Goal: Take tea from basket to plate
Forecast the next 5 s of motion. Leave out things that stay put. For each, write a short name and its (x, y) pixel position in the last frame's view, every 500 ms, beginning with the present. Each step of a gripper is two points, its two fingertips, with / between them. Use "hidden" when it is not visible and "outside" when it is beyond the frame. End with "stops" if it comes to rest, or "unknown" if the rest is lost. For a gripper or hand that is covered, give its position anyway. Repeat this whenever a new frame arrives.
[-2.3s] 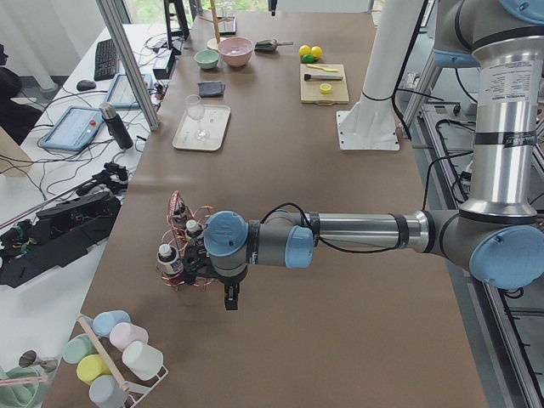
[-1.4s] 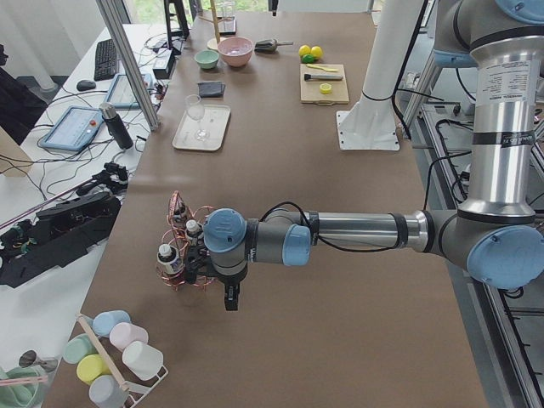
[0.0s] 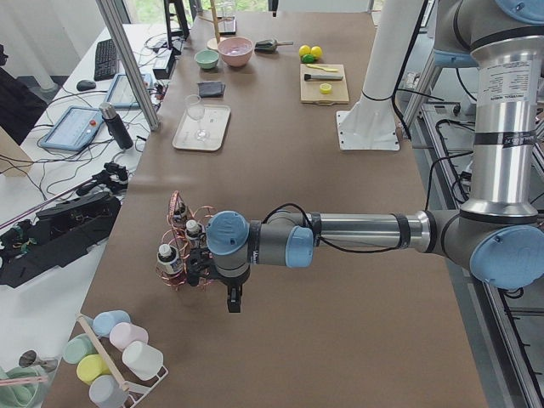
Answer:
robot's left gripper: (237, 305)/(239, 274) (238, 306)/(240, 274) (238, 305)/(240, 274) (237, 304)/(239, 272) (243, 303)/(245, 272) (245, 304)/(246, 272) (243, 303)/(245, 271) (239, 298)/(239, 266) (217, 261)/(205, 230) (194, 233)/(171, 210) (189, 213)/(160, 199)
robot's right gripper: (273, 19)/(275, 12) (273, 18)/(274, 11) (272, 18)/(273, 11) (267, 19)/(268, 13) (255, 26)/(253, 20) (249, 41)/(242, 36) (255, 53)/(243, 50) (268, 60)/(252, 60) (274, 57)/(256, 57) (279, 59)/(260, 59) (281, 61)/(262, 61)

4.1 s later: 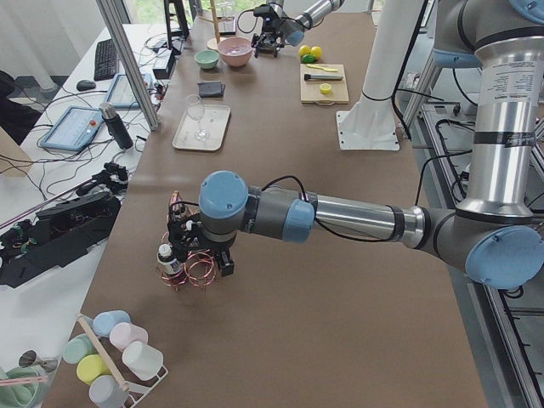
copper wire basket: (189, 243) (189, 243) (189, 243) (189, 243) (189, 241) (190, 239) (198, 225) (221, 187) (241, 155) (258, 134) (268, 119)
tea bottle with white cap: (181, 220) (181, 220) (181, 220) (181, 220) (180, 217) (179, 214) (184, 202) (205, 168) (224, 140) (240, 120) (251, 105)
tea bottle with white cap: (171, 263) (171, 263) (171, 263) (171, 263) (169, 260) (167, 257) (174, 243) (202, 205) (226, 173) (245, 150) (256, 135)
tea bottle with white cap: (199, 239) (199, 239) (199, 239) (199, 239) (199, 236) (200, 233) (207, 220) (230, 182) (250, 151) (265, 130) (275, 116)
robot's left gripper: (213, 255)/(199, 226) (193, 230)/(168, 208) (188, 212)/(159, 198) (180, 212)/(150, 202) (183, 211)/(155, 203) (172, 209)/(165, 207) (170, 189)/(163, 186) (197, 152)/(191, 150) (226, 107)/(220, 106) (247, 88)/(242, 87) (261, 82)/(255, 81)

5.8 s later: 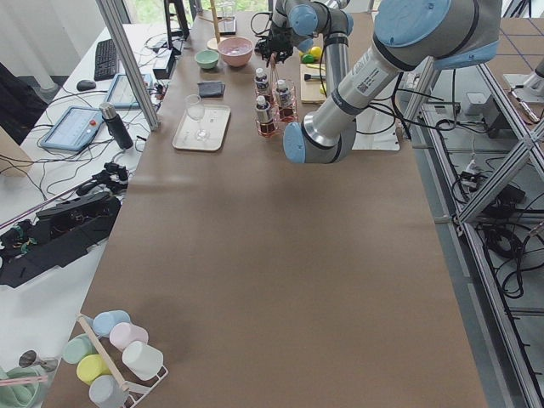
robot's right gripper: (282, 63)/(263, 60) (282, 63)/(263, 60) (282, 62)/(263, 59) (282, 62)/(263, 59) (281, 64)/(263, 61) (282, 73)/(263, 70) (282, 75)/(263, 72) (277, 77)/(259, 74) (274, 78)/(256, 75) (271, 80)/(256, 78) (267, 80)/(259, 79)

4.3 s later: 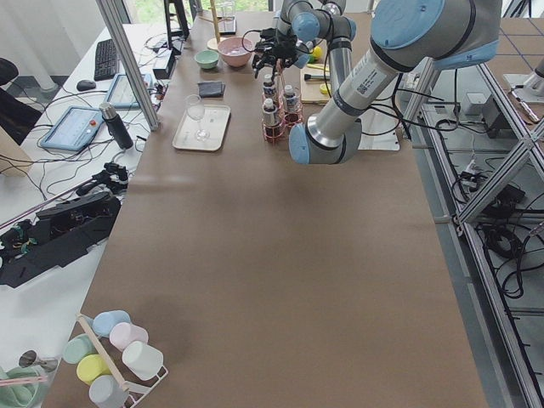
copper wire basket: (281, 108) (281, 108) (281, 108) (281, 108) (281, 108) (277, 110) (265, 117) (254, 123) (241, 136) (227, 158) (210, 179)
tea bottle with white cap: (270, 94) (270, 93) (269, 91) (264, 77) (258, 62) (247, 57) (228, 67) (208, 76) (196, 82) hidden hidden
tea bottle with white cap: (271, 120) (271, 120) (271, 120) (271, 120) (271, 120) (266, 123) (252, 131) (239, 138) (224, 152) (206, 175) (187, 197)
tea bottle with white cap: (291, 105) (291, 105) (291, 105) (291, 105) (291, 105) (286, 108) (274, 115) (263, 121) (250, 134) (234, 155) (218, 176)
robot's left gripper: (278, 76)/(273, 75) (278, 75)/(273, 74) (278, 75)/(273, 74) (278, 75)/(273, 74) (279, 76)/(274, 75) (275, 75)/(270, 74) (257, 72)/(252, 71) (243, 80)/(238, 79) (235, 100)/(229, 98) (215, 123)/(208, 121) (193, 155)/(186, 154)
robot's right gripper: (272, 80)/(255, 77) (269, 80)/(257, 79) (267, 80)/(260, 79) (269, 72)/(262, 72) (259, 43)/(252, 43) (229, 19)/(223, 18) (195, 27)/(190, 24) (185, 50)/(181, 47) (193, 71)/(190, 67) (200, 81)/(197, 78) (201, 81)/(197, 77)

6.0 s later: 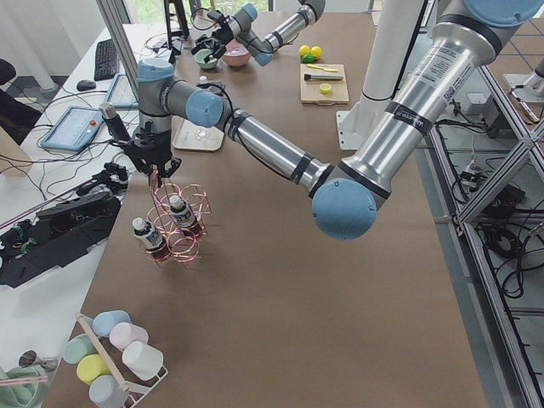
copper wire basket: (177, 221) (173, 228) (169, 235) (166, 240) stops
tea bottle with white cap: (150, 239) (147, 246) (143, 253) (141, 259) stops
tea bottle with white cap: (185, 217) (182, 223) (178, 230) (175, 236) (176, 239) stops
robot's left gripper: (158, 188)/(151, 187) (151, 198)/(144, 197) (145, 207)/(138, 205) (141, 215)/(133, 214) (142, 218)/(130, 215) (157, 209)/(126, 201) (185, 216)/(155, 206) (213, 237)/(188, 219) (236, 264)/(219, 241) (252, 265)/(237, 238) (257, 282)/(244, 253)
robot's right gripper: (203, 61)/(191, 54) (207, 58)/(196, 52) (233, 53)/(223, 48) (255, 39)/(248, 35) (273, 24)/(268, 21) (280, 26)/(279, 22) (278, 28)/(280, 21) (273, 21)/(276, 14) stops

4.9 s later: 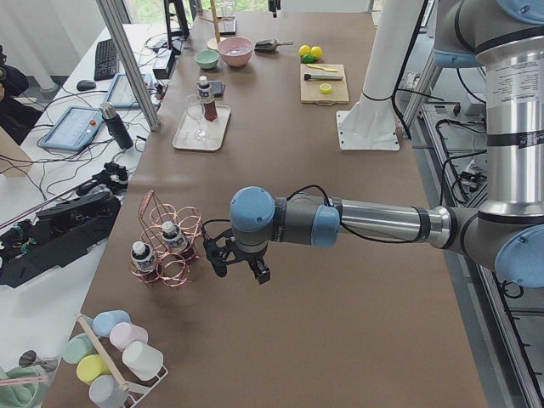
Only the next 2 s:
robot's left gripper: (258, 276)/(244, 248) (253, 294)/(243, 263) (249, 296)/(244, 266) (252, 297)/(255, 266) (253, 296)/(256, 266)

